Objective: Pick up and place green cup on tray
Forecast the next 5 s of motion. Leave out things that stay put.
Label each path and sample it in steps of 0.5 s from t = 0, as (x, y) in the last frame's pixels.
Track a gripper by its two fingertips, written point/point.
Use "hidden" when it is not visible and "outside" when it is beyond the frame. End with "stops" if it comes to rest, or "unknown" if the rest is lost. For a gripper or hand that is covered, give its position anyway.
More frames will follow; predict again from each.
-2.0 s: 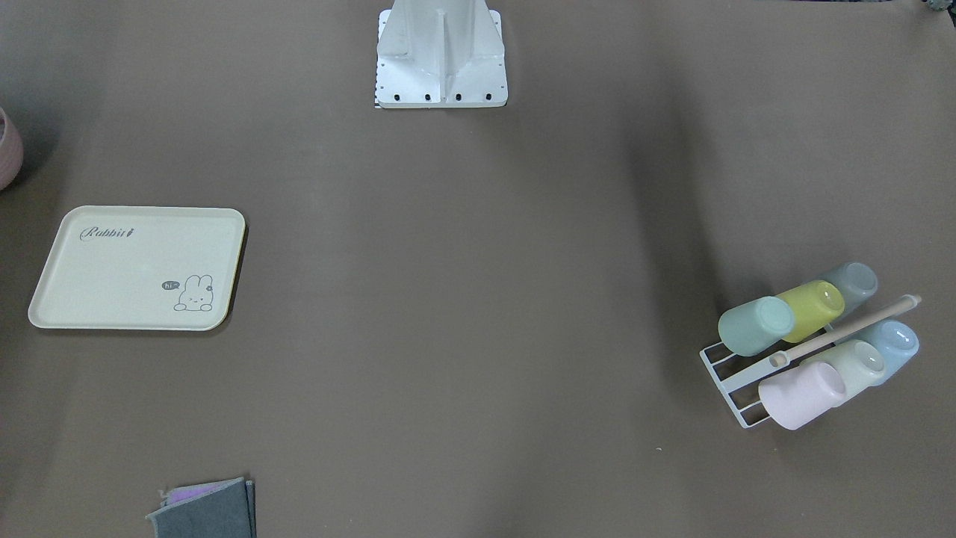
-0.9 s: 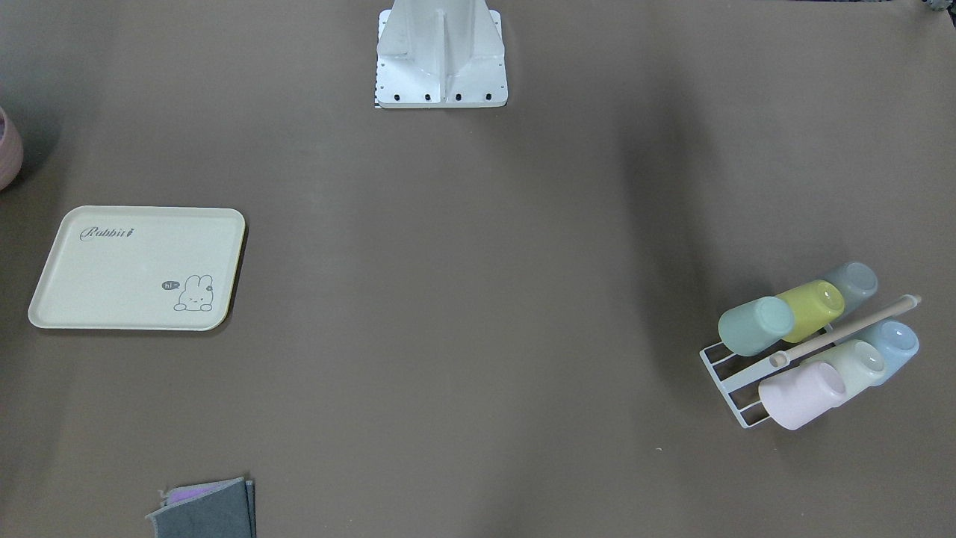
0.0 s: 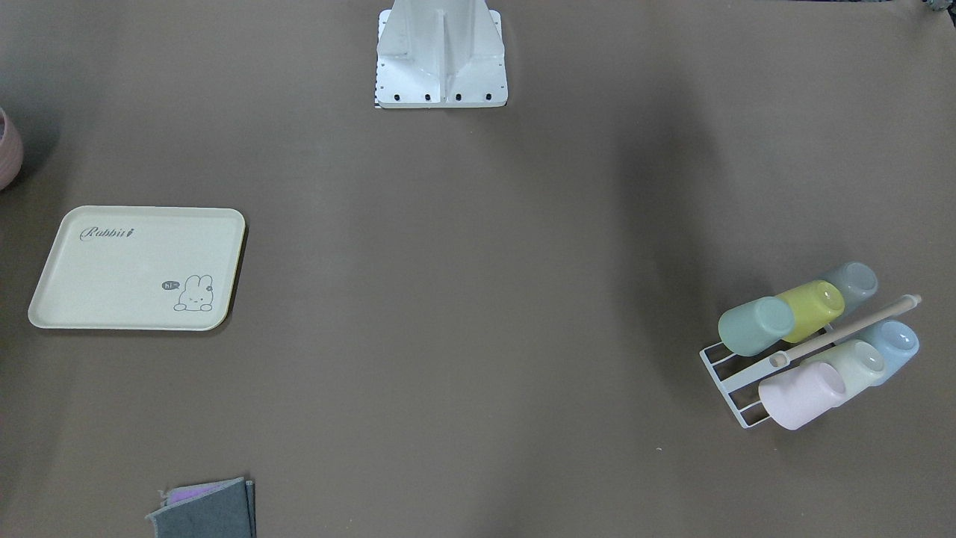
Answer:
cream rabbit tray: (137, 267) (137, 267) (137, 267) (137, 267) (137, 267) (138, 266) (139, 264) (163, 267) (216, 275) (274, 280) (358, 269)
robot's left gripper: outside outside outside outside outside outside outside/(929, 262) outside/(888, 260) (934, 276)/(874, 261) (856, 277)/(836, 256) (777, 295)/(793, 266)
robot's right gripper: outside outside outside (47, 270)/outside (58, 278)/(7, 275) (58, 281)/(18, 280) (51, 280)/(39, 279) (63, 272)/(60, 272) (103, 285)/(100, 285) (180, 302)/(177, 302) (299, 286)/(297, 287)

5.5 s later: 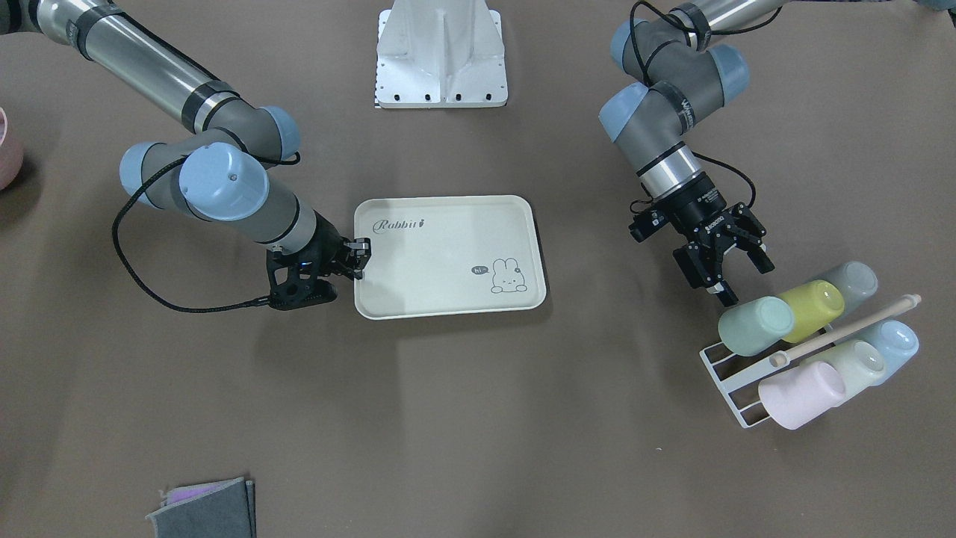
robot's left gripper: (735, 303)/(768, 272) (736, 313)/(775, 280) (733, 321)/(773, 289) (732, 333)/(772, 302) (736, 343)/(777, 313) (733, 349)/(774, 319) (732, 352)/(774, 322) (734, 352)/(772, 325) (741, 352)/(770, 332) stops
robot's right gripper: (361, 275)/(358, 275) (369, 272)/(367, 272) (370, 269)/(368, 270) (375, 267)/(361, 269) (345, 274)/(311, 276) (233, 285)/(195, 288) (107, 281)/(61, 285) outside outside outside outside

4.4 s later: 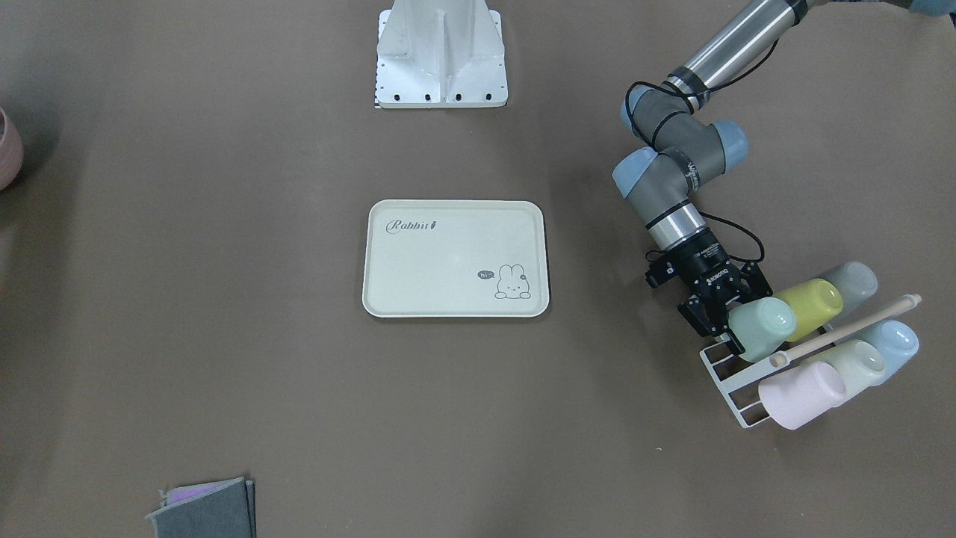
green cup: (759, 327) (765, 324) (771, 321) (777, 317) (782, 311) (785, 304) (789, 298) (757, 290) (696, 281) (625, 271) (565, 269)
robot's left gripper: (741, 351)/(770, 332) (741, 349)/(773, 331) (748, 346)/(781, 329) (753, 342)/(788, 325) (767, 327)/(804, 310) (777, 322)/(815, 305) (762, 322)/(801, 308) (724, 308)/(757, 304) (659, 293)/(682, 298) (583, 272)/(597, 282) (543, 281)/(538, 281)

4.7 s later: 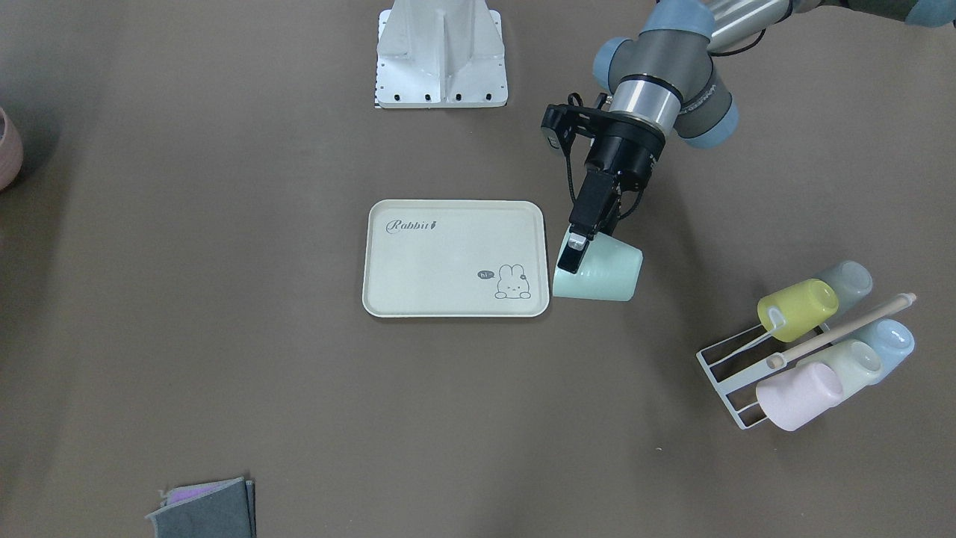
green cup: (597, 267) (545, 270) (499, 268) (469, 253) (439, 239) (442, 242) (445, 245) (443, 243) (445, 242) (452, 240) (460, 239)
robot's left gripper: (567, 271)/(574, 280) (530, 288)/(518, 281) (487, 284)/(463, 261) (445, 272)/(421, 242) (439, 257)/(419, 227) (442, 254)/(425, 225) (445, 261)/(428, 233) (442, 259)/(426, 230) (442, 259)/(427, 231) (450, 263)/(430, 224) (461, 265)/(439, 225)

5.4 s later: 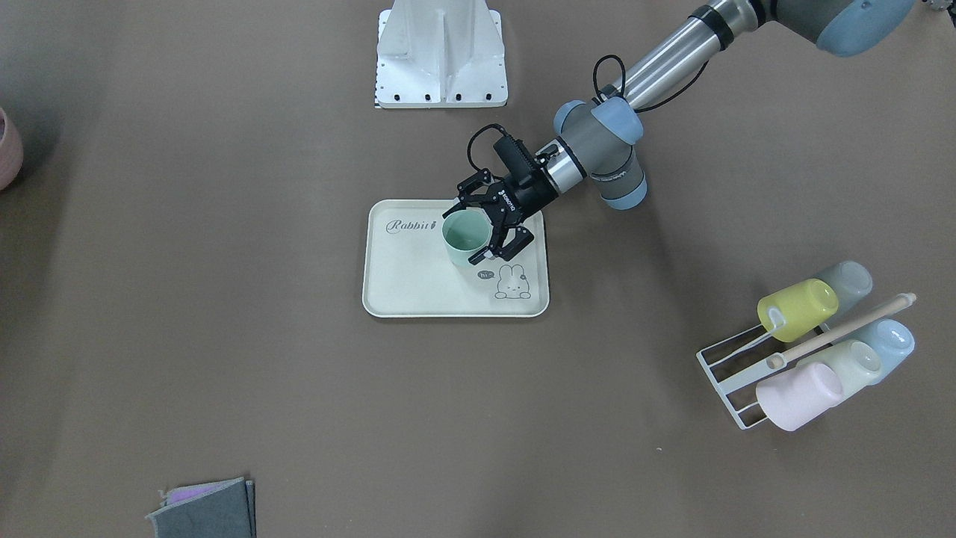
robot's left gripper: (469, 258)/(446, 218) (463, 245)/(438, 205) (501, 281)/(466, 244) (613, 324)/(563, 300) (755, 333)/(683, 320) (883, 323)/(793, 306) outside/(897, 249) outside/(944, 183) outside outside outside

